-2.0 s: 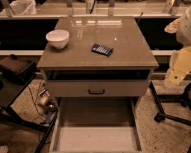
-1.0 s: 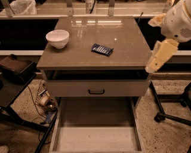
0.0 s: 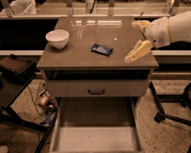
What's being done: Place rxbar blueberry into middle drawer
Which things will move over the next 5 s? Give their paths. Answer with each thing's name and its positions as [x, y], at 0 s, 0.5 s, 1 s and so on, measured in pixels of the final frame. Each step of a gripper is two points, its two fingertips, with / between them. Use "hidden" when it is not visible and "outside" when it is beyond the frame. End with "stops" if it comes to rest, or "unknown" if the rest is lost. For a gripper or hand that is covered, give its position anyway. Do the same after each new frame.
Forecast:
robot gripper with yellow fingers: [126, 60]/[133, 24] [121, 61]/[128, 25] [116, 61]/[123, 29] [112, 62]/[120, 33] [111, 63]/[120, 38] [111, 63]/[120, 38] [107, 55]/[118, 32] [105, 49]/[118, 28] [101, 51]/[114, 31] [99, 54]/[110, 35] [101, 59]/[111, 37]

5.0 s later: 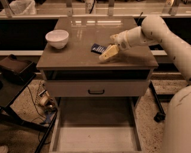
robot gripper with yellow fingers: [101, 59]/[111, 37] [101, 61]/[107, 40] [101, 61]/[104, 43] [101, 59]/[103, 45] [101, 58]/[102, 47] stops

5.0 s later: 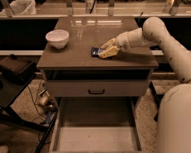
robot gripper with yellow fingers: [100, 56]/[101, 48] [100, 56]/[101, 48] [100, 56]/[101, 48] [100, 56]/[101, 48] [100, 56]/[101, 48] [100, 56]/[101, 48] [100, 56]/[101, 48] [100, 56]/[102, 47] [100, 56]/[103, 43] [100, 57]/[103, 43] [99, 57]/[102, 45]

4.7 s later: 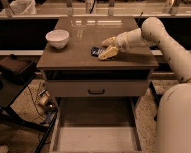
dark blue rxbar blueberry bar: [102, 53] [102, 53] [102, 53] [102, 53] [102, 53] [104, 50] [108, 26] [114, 3] [120, 1] [124, 3] [129, 6]
robot gripper with yellow fingers: [99, 58]/[103, 44] [99, 57]/[102, 45] [99, 57]/[101, 47] [99, 56]/[100, 48] [99, 56]/[100, 48] [100, 53]/[102, 45] [105, 30]/[107, 21] [110, 7]/[112, 0] [116, 3]/[117, 0] [119, 8]/[120, 1] [121, 12]/[123, 2]

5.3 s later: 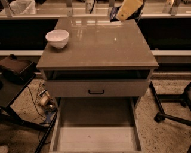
dark blue rxbar blueberry bar: [127, 12] [127, 13] [129, 32] [131, 56] [130, 76] [123, 87] [111, 108] [109, 115] [107, 122] [107, 122] [105, 124]
robot gripper with yellow fingers: [119, 19]/[121, 9] [119, 20]/[121, 10] [121, 38]/[123, 28] [123, 60]/[125, 51] [122, 79]/[125, 71] [116, 90]/[118, 82] [106, 111]/[108, 103] [104, 119]/[107, 110] [103, 126]/[105, 116] [103, 126]/[105, 116] [103, 129]/[107, 112]

